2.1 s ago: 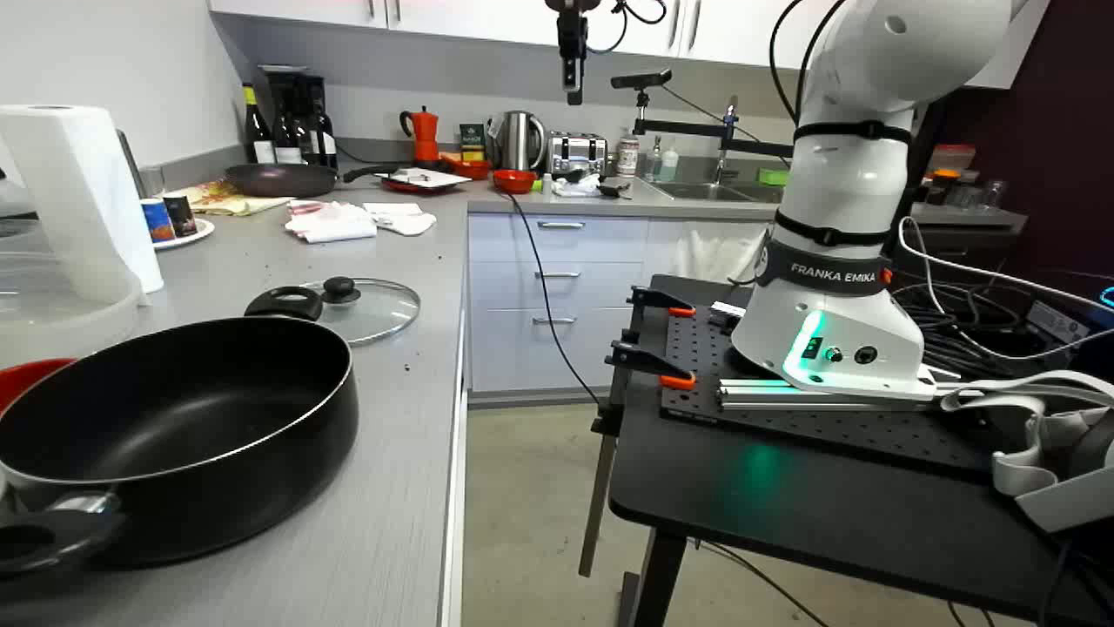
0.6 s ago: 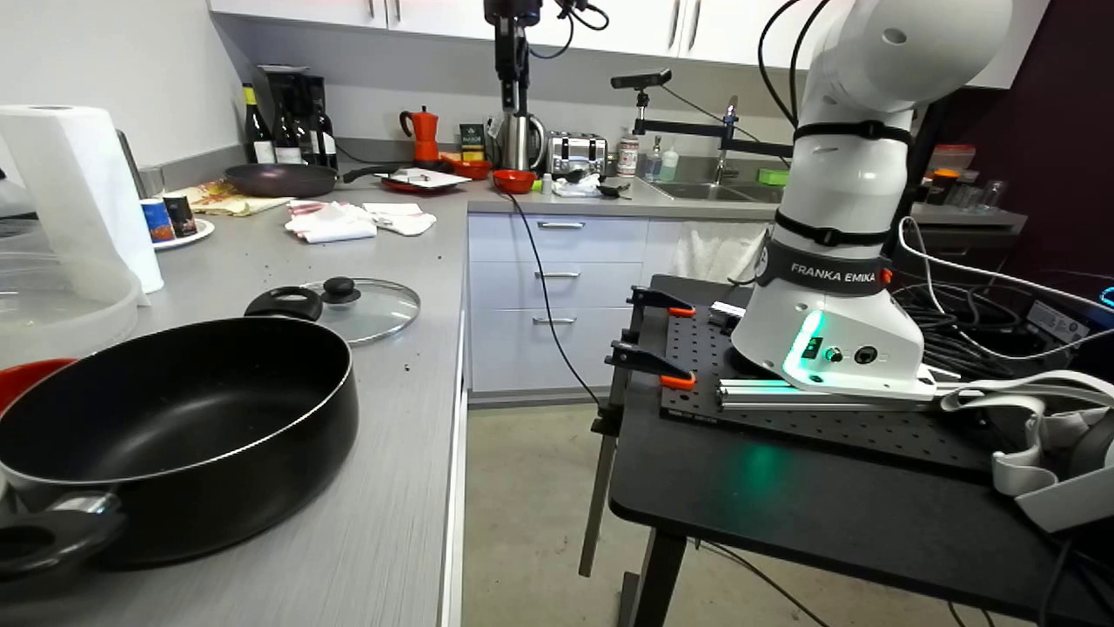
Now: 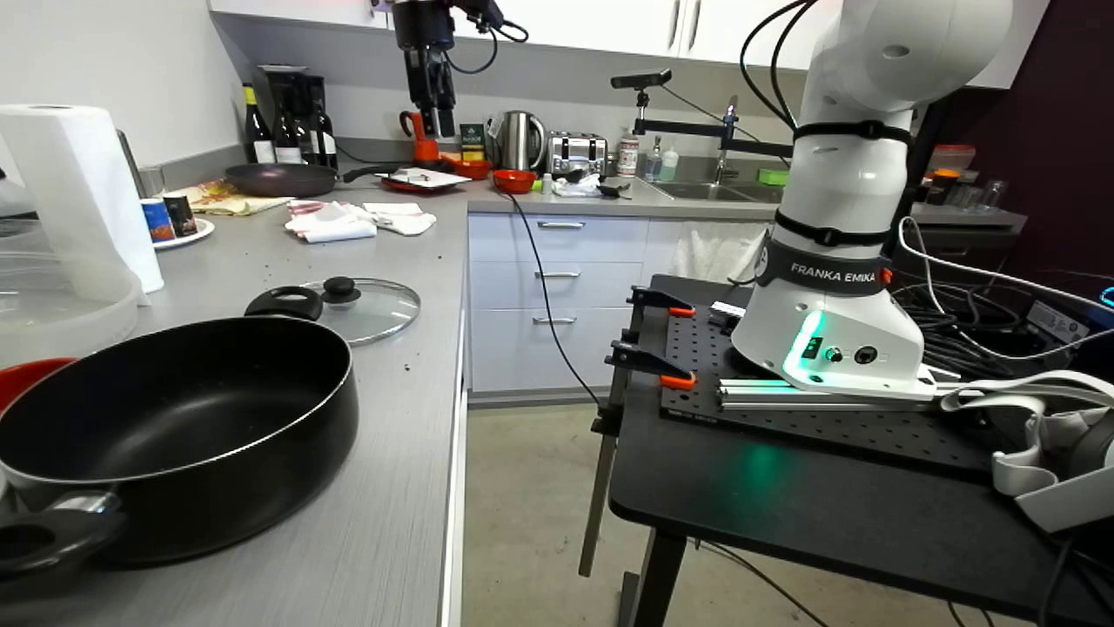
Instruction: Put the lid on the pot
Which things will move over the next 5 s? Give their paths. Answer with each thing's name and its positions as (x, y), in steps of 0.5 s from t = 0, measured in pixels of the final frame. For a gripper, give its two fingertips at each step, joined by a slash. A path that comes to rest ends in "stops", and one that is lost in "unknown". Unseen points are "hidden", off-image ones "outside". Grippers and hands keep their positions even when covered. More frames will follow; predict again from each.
glass lid with black knob: (341, 310) (341, 310) (341, 310) (341, 310) (341, 310) (341, 310) (341, 310) (340, 307) (326, 270) (311, 231) (299, 207)
gripper: (449, 137)/(434, 141) (393, 159)/(373, 167) (363, 203)/(340, 215) (351, 239)/(328, 254) (348, 266)/(326, 282) (352, 276)/(330, 293) (350, 284)/(333, 297) (344, 282)/(332, 291) (340, 269)/(328, 278) (320, 207)/(306, 215) (306, 175)/(294, 185)

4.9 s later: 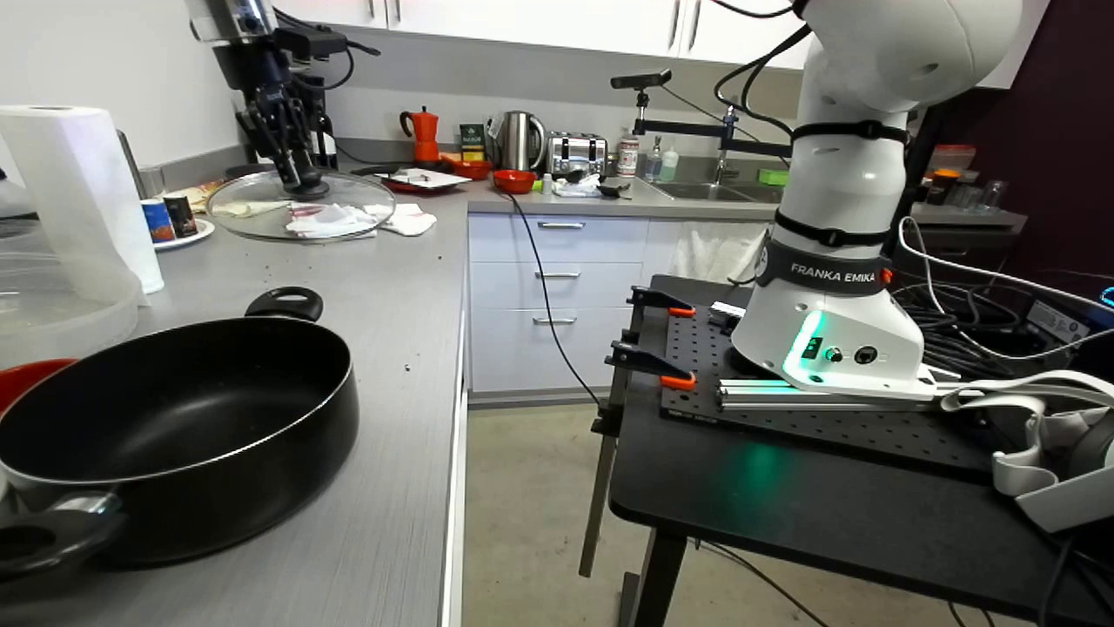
glass lid with black knob: (301, 206) (282, 216) (258, 244) (245, 284) (233, 324) (209, 349) (183, 364) (160, 359) (160, 357) (162, 372) (164, 383)
gripper: (308, 176)/(295, 185) (289, 184)/(279, 195) (265, 206)/(256, 219) (239, 231)/(233, 246) (234, 274)/(234, 293) (214, 304)/(220, 326) (185, 311)/(191, 334) (158, 302)/(164, 325) (160, 299)/(166, 320) (161, 314)/(168, 335) (164, 325)/(172, 345)

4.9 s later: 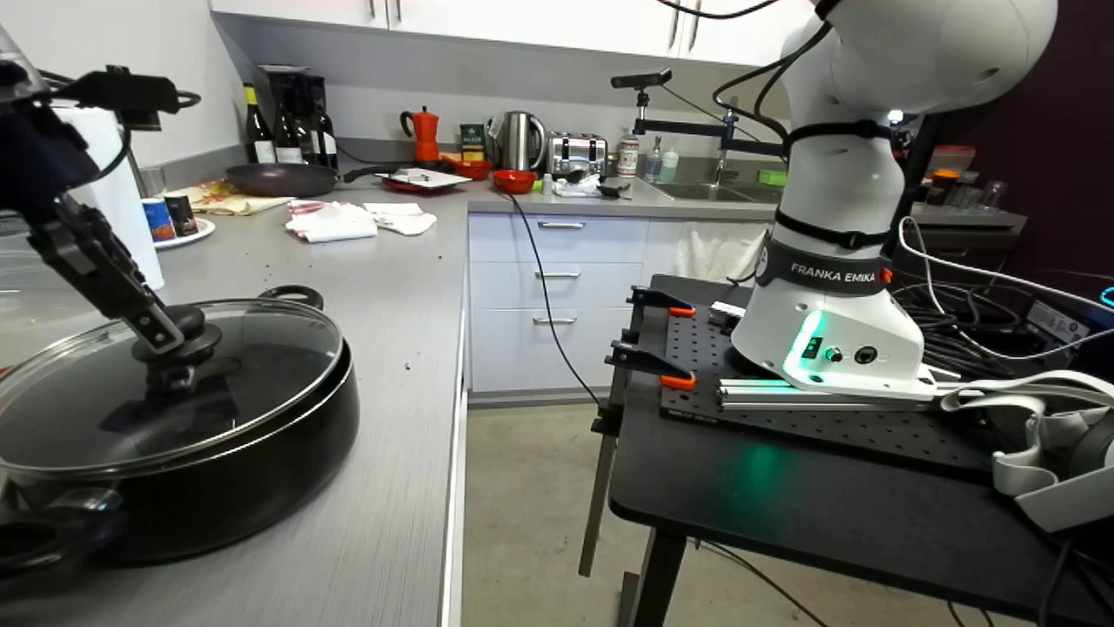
glass lid with black knob: (164, 383) (165, 382) (165, 380) (167, 380) (167, 381) (168, 384) (172, 389) (178, 399) (185, 406) stops
black pot with two handles: (174, 430) (174, 430) (174, 430) (174, 430) (175, 431) (177, 434) (178, 436) (181, 440) (187, 444) stops
gripper: (164, 325)/(172, 345) (166, 326)/(172, 343) (170, 324)/(176, 341) (171, 325)/(177, 341) (170, 326)/(177, 343) (171, 329)/(179, 346) (174, 332)/(183, 350) (186, 346)/(197, 364) (212, 367)/(232, 396) (217, 371)/(243, 406) (197, 357)/(223, 394)

